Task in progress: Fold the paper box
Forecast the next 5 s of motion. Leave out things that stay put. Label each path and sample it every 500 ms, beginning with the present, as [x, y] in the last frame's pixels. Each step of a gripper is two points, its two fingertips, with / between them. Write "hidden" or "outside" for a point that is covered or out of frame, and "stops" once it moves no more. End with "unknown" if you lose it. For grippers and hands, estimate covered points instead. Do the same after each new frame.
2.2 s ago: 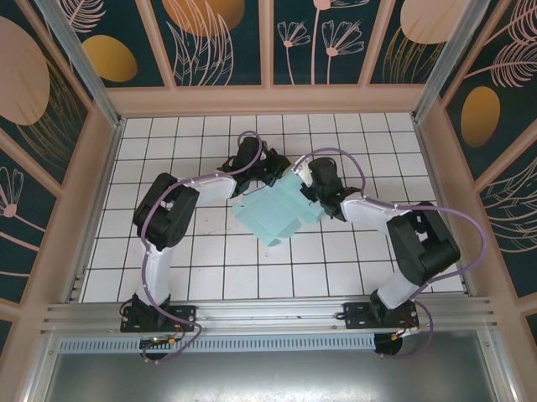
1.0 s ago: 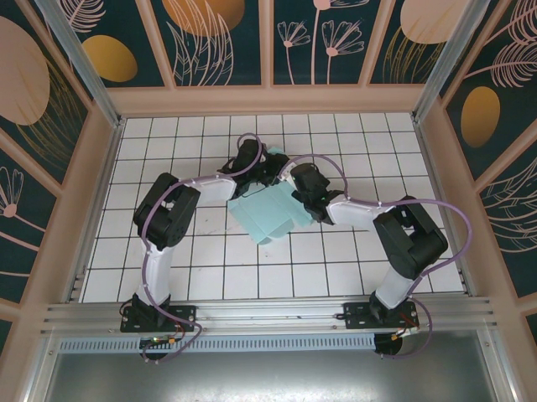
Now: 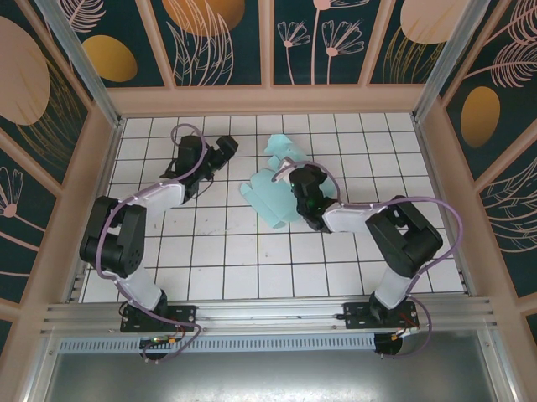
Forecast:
light blue paper box: [284, 184] [274, 193] [267, 202] [263, 209] stops
robot's left gripper: [218, 162]/[233, 144] [203, 164]/[219, 146] [206, 170]/[222, 153] [206, 173]/[222, 157] [212, 166]/[227, 153] [218, 156]/[232, 146] [232, 157]/[247, 150] [244, 162]/[256, 158] [244, 170]/[254, 168] [244, 178]/[252, 177] [245, 180]/[251, 181]
robot's right gripper: [311, 164]/[311, 164] [294, 172]/[294, 172] [280, 183]/[280, 183] [277, 185]/[277, 185] [281, 185]/[281, 184] stops

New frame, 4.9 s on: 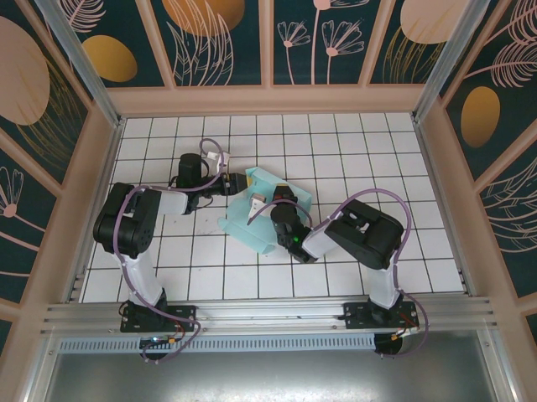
robot's left gripper: [244, 181]/[251, 181] [240, 172]/[249, 173] [245, 166]/[253, 165] [244, 181]/[251, 181] [246, 180]/[251, 180] [249, 180]/[255, 181] [249, 177]/[255, 178] [232, 164]/[242, 163] [235, 168]/[243, 167] [243, 174]/[250, 174] [251, 179]/[257, 180]

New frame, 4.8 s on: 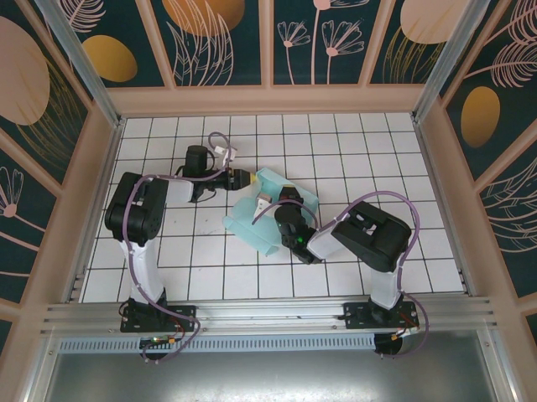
light blue paper box: [271, 213] [271, 213] [270, 213] [268, 213] [266, 213] stops
robot's right gripper: [288, 186]/[288, 186] [288, 186]/[288, 186] [288, 187]/[288, 186] [287, 186]/[287, 186] [283, 186]/[283, 186] [282, 185]/[282, 185] [279, 186]/[279, 186] [275, 184]/[275, 184] [276, 184]/[276, 184] [275, 191]/[280, 178] [264, 194]/[279, 173]

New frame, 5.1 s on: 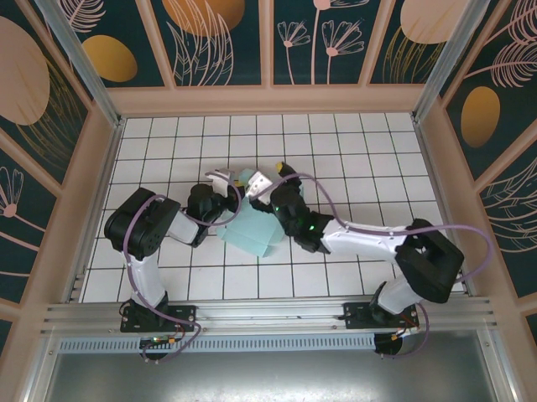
light blue paper box: [263, 214] [268, 218] [272, 220] [274, 221] [274, 220] [275, 219] [276, 218] [276, 216] [295, 215] stops
robot's left gripper: [244, 184]/[244, 185] [249, 187]/[249, 187] [253, 192]/[253, 192] [254, 191]/[255, 191] [255, 189]/[260, 191] [259, 190]/[261, 191] [262, 190]/[263, 190] [263, 190]/[264, 190] [278, 188]/[279, 188] [280, 189]/[281, 190] [276, 189]/[283, 192]
robot's right gripper: [259, 187]/[278, 166] [269, 137]/[291, 136] [254, 170]/[268, 171] [255, 180]/[267, 180] [258, 179]/[268, 178] [259, 178]/[269, 178] [266, 178]/[277, 178] [278, 171]/[292, 172] [285, 171]/[298, 172] [288, 174]/[299, 177] [285, 178]/[296, 179]

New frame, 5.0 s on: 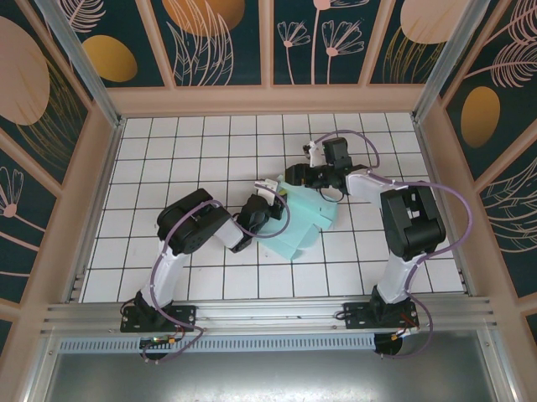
light blue paper box: [295, 217] [295, 217] [296, 218] [296, 217] [295, 217] [294, 217] [294, 214] [294, 215] [294, 215] [294, 209] [295, 196]
robot's left gripper: [276, 189]/[283, 192] [269, 188]/[282, 193] [277, 183]/[283, 186] [276, 186]/[280, 188] [277, 188]/[281, 190] [280, 189]/[283, 190] [281, 188]/[283, 189] [273, 189]/[279, 192] [277, 190]/[278, 190] [277, 190]/[277, 190] [272, 184]/[272, 184]
robot's right gripper: [285, 178]/[296, 179] [285, 177]/[296, 178] [286, 178]/[297, 179] [286, 179]/[297, 180] [286, 179]/[297, 180] [286, 179]/[297, 180] [286, 179]/[297, 179] [287, 180]/[297, 181] [286, 180]/[297, 181] [289, 176]/[305, 178] [350, 161]/[364, 170]

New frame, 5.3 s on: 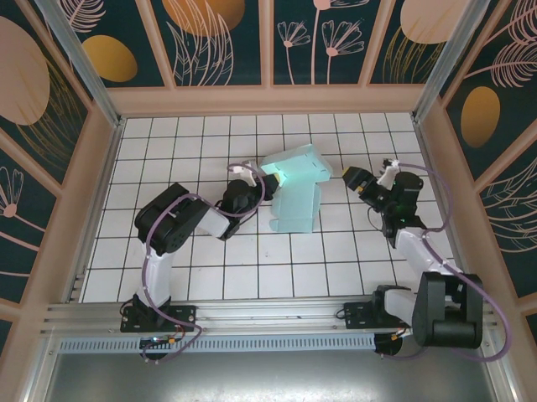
light blue paper box: [295, 187] [296, 182] [295, 179] [294, 180] [293, 182] [292, 182] [291, 181] [293, 182] [291, 181] stops
robot's left gripper: [276, 176]/[276, 176] [279, 171]/[279, 171] [279, 169]/[279, 169] [278, 171]/[278, 170] [274, 172]/[274, 171] [271, 173]/[272, 173] [271, 172]/[271, 172] [272, 173]/[272, 173] [272, 173]/[272, 173] [272, 173]/[272, 173] [264, 171]/[264, 171]
robot's right gripper: [344, 170]/[354, 179] [324, 170]/[330, 175] [316, 170]/[321, 174] [315, 168]/[319, 172] [313, 171]/[314, 172] [313, 175]/[315, 178] [313, 171]/[316, 177] [313, 169]/[315, 174] [313, 174]/[314, 176] [315, 169]/[321, 178] [317, 139]/[331, 146]

